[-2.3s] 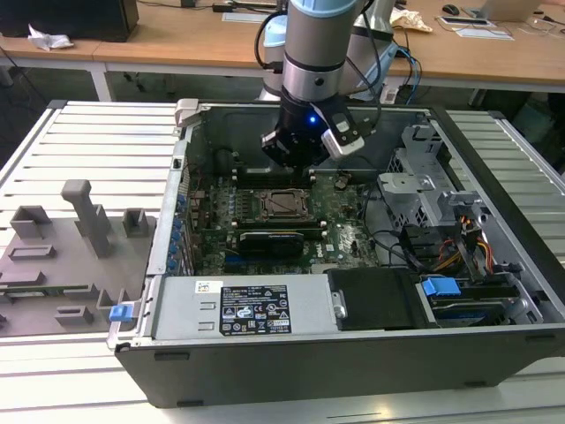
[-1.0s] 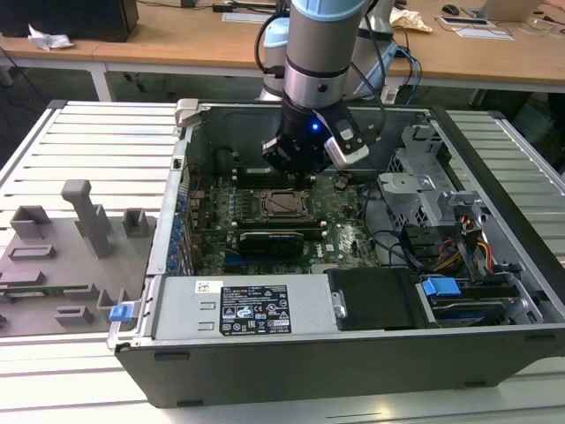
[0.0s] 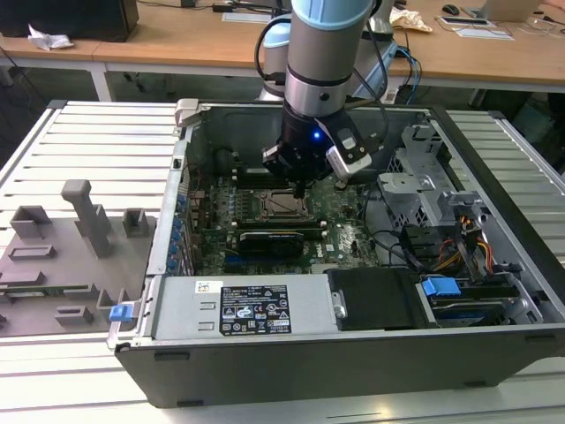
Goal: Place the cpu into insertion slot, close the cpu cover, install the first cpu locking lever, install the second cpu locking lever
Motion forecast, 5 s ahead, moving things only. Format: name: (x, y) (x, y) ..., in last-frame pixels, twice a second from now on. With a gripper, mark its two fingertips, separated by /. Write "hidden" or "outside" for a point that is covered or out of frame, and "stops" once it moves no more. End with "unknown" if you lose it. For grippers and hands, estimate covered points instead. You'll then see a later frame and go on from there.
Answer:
gripper: (298, 196)/(298, 196) (298, 198)/(298, 198) (299, 199)/(298, 199) (299, 201)/(298, 201) (299, 203)/(298, 203) (298, 205)/(298, 205) (296, 207)/(296, 207) stops

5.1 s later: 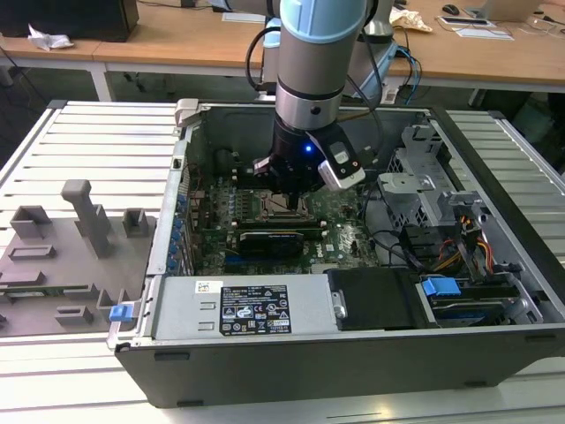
gripper: (292, 207)/(292, 207) (292, 207)/(291, 207) (291, 209)/(291, 209) (287, 209)/(287, 209) (282, 209)/(281, 209) (279, 209)/(279, 209) (278, 208)/(278, 209) (277, 209)/(277, 209) (276, 209)/(276, 209) stops

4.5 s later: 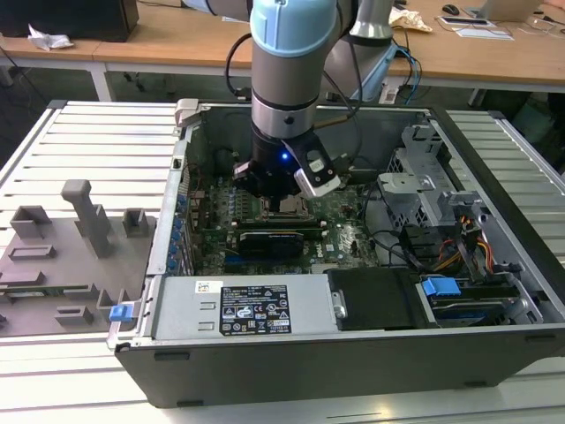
gripper: (274, 210)/(274, 210) (274, 212)/(273, 212) (274, 212)/(273, 212) (273, 213)/(273, 213) (270, 215)/(269, 215) (269, 214)/(268, 214) (269, 214)/(268, 214) (269, 214)/(268, 214) (268, 214)/(268, 214) (268, 218)/(268, 218) (267, 220)/(267, 220)

